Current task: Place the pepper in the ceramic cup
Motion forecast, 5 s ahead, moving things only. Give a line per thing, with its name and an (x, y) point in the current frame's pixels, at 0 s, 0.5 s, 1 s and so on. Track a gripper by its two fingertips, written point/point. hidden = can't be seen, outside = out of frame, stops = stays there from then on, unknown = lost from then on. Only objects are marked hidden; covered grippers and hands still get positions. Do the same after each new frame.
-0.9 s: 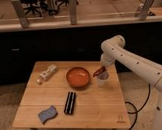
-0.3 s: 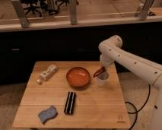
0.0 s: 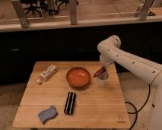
dark red pepper: (100, 72) (102, 70) (105, 69) (106, 71) (106, 73) (105, 74) (104, 74) (103, 75) (102, 77) stops
robot's right gripper: (103, 71)/(103, 70) (106, 69)/(105, 68) (108, 68)/(108, 67) (111, 69)/(110, 68) (110, 70)/(109, 70) (108, 72)/(107, 71) (108, 73)/(104, 71) (112, 76)/(101, 67) (113, 76)/(100, 66) (113, 76)/(101, 66) (113, 75)/(102, 64)

